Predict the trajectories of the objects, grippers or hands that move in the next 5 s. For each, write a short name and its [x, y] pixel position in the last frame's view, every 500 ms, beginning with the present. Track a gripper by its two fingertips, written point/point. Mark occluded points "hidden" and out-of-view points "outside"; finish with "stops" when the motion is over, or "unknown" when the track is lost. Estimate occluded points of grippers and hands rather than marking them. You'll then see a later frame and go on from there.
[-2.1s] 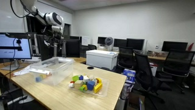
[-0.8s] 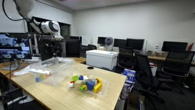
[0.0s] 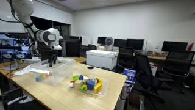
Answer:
green block: [53, 74] [53, 74] [53, 74] [53, 74] [53, 74] [57, 74] [59, 74] stops
gripper: [51, 67]/[55, 64] [51, 69]/[53, 66] [52, 71]/[53, 68] [52, 73]/[53, 70] [51, 74]/[52, 72] [54, 75]/[55, 74] [55, 74]/[56, 74] [55, 71]/[57, 71] [57, 70]/[59, 70] [60, 73]/[62, 72] [60, 77]/[62, 75]

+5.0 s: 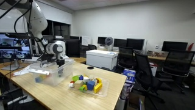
green block: [60, 75] [59, 75] [58, 70] [54, 70] [51, 75] [51, 75] [51, 75] [52, 77] [54, 79] [55, 80] [55, 80]
blue block: [38, 80] [38, 80] [38, 80] [38, 80] [38, 80] [38, 80] [38, 80] [39, 81] [40, 82] stops
yellow block: [43, 77] [43, 77] [43, 77] [43, 77] [43, 77] [43, 77] [43, 77] [43, 78] [44, 79] [45, 80] [46, 80]
gripper: [60, 77]/[62, 75] [60, 78]/[60, 77] [58, 73]/[58, 73] [53, 71]/[56, 71] [49, 74]/[54, 72] [54, 75]/[56, 72] [54, 75]/[55, 73] [56, 76]/[55, 76] [56, 77]/[55, 78] [56, 77]/[56, 77] [57, 75]/[58, 75]

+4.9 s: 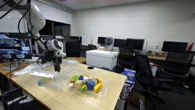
orange block: [50, 78] [51, 77] [53, 74] [57, 74] [61, 76] stops
gripper: [57, 76]/[57, 76] [52, 74]/[56, 75] [46, 75]/[56, 76] [48, 65]/[58, 65] [46, 70]/[57, 70] [52, 70]/[60, 68] [59, 70]/[63, 67] [64, 72]/[64, 69] [63, 74]/[60, 71] [62, 75]/[61, 72] [58, 73]/[57, 71]

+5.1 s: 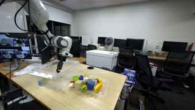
orange block: [61, 75] [61, 75] [60, 75] [59, 69] [61, 56] [71, 47] [80, 53] [84, 60] [86, 67] [86, 71] [86, 75]
gripper: [58, 73]/[57, 72] [60, 75]/[59, 73] [58, 77]/[57, 76] [59, 73]/[58, 72] [60, 53]/[61, 54] [70, 49]/[72, 49] [79, 54]/[82, 54] [83, 63]/[86, 63] [84, 71]/[86, 70] [84, 74]/[86, 73] [85, 76]/[88, 75]

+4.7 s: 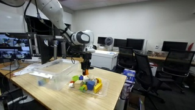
orange block: [86, 72] [86, 77] [85, 81] stops
gripper: [84, 75]/[86, 74] [85, 76]/[87, 75] [82, 75]/[87, 74] [74, 56]/[79, 57] [58, 59]/[63, 58] [57, 73]/[59, 69] [52, 78]/[56, 74] [51, 79]/[57, 75] [52, 78]/[60, 75] [50, 79]/[59, 77] [52, 81]/[60, 80]

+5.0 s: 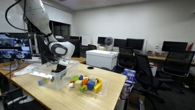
green block: [55, 80] [55, 72] [55, 63] [60, 56] [72, 53] [80, 61] [83, 70] [83, 73] [81, 75] [79, 77] [79, 77]
gripper: [52, 81]/[60, 80] [54, 81]/[58, 80] [53, 69]/[57, 69] [57, 54]/[61, 55] [70, 53]/[75, 53] [79, 62]/[83, 63] [81, 71]/[85, 71] [82, 73]/[85, 74] [82, 74]/[85, 75] [79, 66]/[85, 68] [66, 48]/[74, 50]

